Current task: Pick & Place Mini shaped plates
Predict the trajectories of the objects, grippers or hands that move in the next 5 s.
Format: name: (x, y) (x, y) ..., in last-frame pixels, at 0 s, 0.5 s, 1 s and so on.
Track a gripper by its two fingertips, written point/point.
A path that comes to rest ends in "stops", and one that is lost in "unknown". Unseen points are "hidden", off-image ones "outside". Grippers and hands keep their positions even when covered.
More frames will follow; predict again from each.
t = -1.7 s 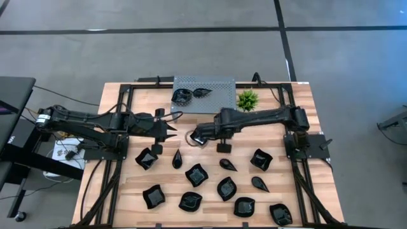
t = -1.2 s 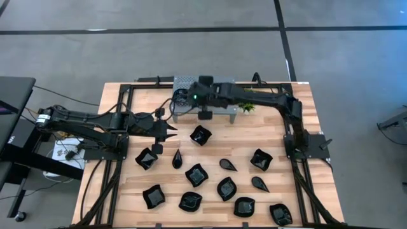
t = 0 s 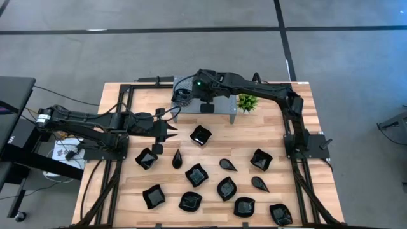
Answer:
black teardrop dish: (228, 165) (228, 165) (228, 165) hidden hidden hidden hidden hidden hidden hidden (202, 93)
robot's left gripper: (177, 130)/(177, 134) (177, 130)/(177, 134) (177, 130)/(177, 134) (177, 130)/(177, 134) (173, 147)/(173, 150) (172, 142)/(172, 145) stops
robot's right gripper: (201, 94)/(201, 91) (205, 115)/(205, 112) (220, 141)/(221, 137) (230, 146)/(231, 142) (225, 168)/(226, 165) (223, 171)/(224, 168) (223, 171)/(224, 168) (222, 167)/(222, 167) (211, 145)/(211, 144) (207, 100)/(207, 100) (201, 92)/(201, 92)

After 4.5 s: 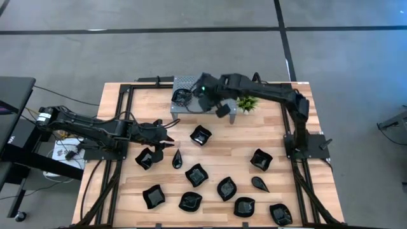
robot's left gripper: (174, 141)/(174, 145) (174, 141)/(174, 145) (174, 141)/(174, 145) (174, 141)/(174, 145) (174, 146)/(174, 149) (172, 154)/(173, 157) (174, 154)/(175, 157) (175, 155)/(175, 156) (178, 153)/(178, 153) (181, 151)/(181, 151) (182, 149)/(182, 149)
robot's right gripper: (207, 100)/(207, 100) (201, 92)/(201, 92) (201, 94)/(201, 94) (202, 95)/(201, 94) (198, 107)/(197, 104) (215, 116)/(214, 114) (213, 128)/(213, 126) (201, 142)/(200, 138) (187, 164)/(184, 159) (183, 159)/(180, 155) (184, 159)/(182, 156)

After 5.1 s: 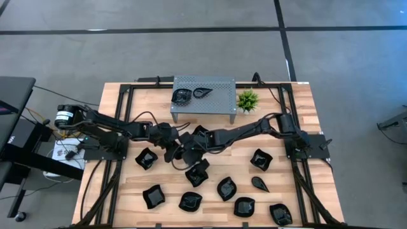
black teardrop dish: (180, 154) (182, 153) (182, 153) (184, 151) (196, 139) (201, 113) (199, 101) (199, 101) (199, 101) (200, 101) (203, 97)
robot's left gripper: (182, 149)/(182, 149) (185, 148)/(185, 148) (185, 148)/(185, 149) (185, 147)/(186, 149) (183, 143)/(183, 146) (180, 138)/(180, 141) stops
robot's right gripper: (184, 158)/(182, 155) (186, 158)/(184, 155) (185, 157)/(184, 155) (187, 156)/(187, 156) (196, 148)/(196, 147) (199, 99)/(198, 98) (198, 97)/(198, 97) (197, 110)/(197, 106) (198, 107)/(198, 103) (200, 106)/(200, 105) (202, 101)/(202, 101)

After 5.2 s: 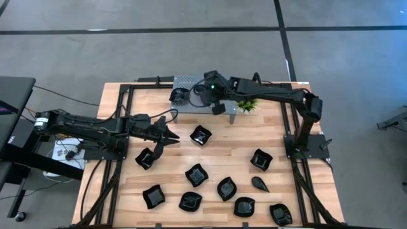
robot's right gripper: (205, 92)/(205, 92) (205, 91)/(205, 90) (202, 92)/(202, 92) (204, 92)/(203, 90) (206, 88)/(206, 86) (203, 94)/(203, 91) (213, 117)/(213, 114) (241, 138)/(242, 135) (242, 164)/(243, 162) (243, 183)/(245, 179) (250, 194)/(254, 188)

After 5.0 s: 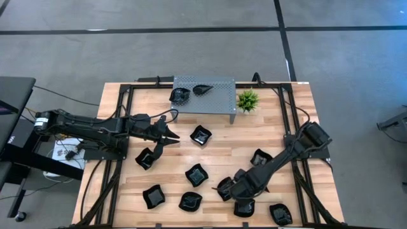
black teardrop dish: (259, 184) (259, 184) (260, 184) (255, 181) hidden (202, 91) stops
robot's right gripper: (250, 194)/(254, 188) (253, 189)/(257, 184) (257, 186)/(259, 184) (250, 187)/(250, 187) (213, 135)/(213, 135) (201, 94)/(201, 94) (201, 90)/(201, 90) (202, 90)/(202, 88) (200, 101)/(199, 97) (217, 128)/(216, 124) (208, 142)/(207, 138)

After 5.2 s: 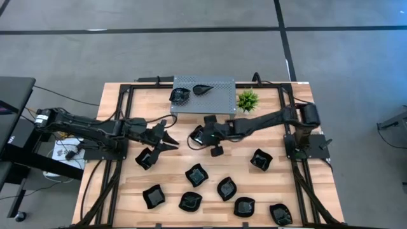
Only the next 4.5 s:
black wavy square dish: (200, 135) (200, 135) (200, 135) (206, 133) (213, 117) (220, 102) (223, 95) stops
robot's left gripper: (179, 145)/(178, 148) (176, 145)/(176, 148) (172, 147)/(171, 151) stops
robot's right gripper: (203, 140)/(202, 136) (208, 144)/(206, 138) (207, 144)/(205, 138) (207, 142)/(207, 142) (206, 144)/(206, 144) (219, 116)/(219, 116) (221, 102)/(221, 102) (223, 106)/(224, 103) (248, 156)/(249, 153) (253, 166)/(255, 164)

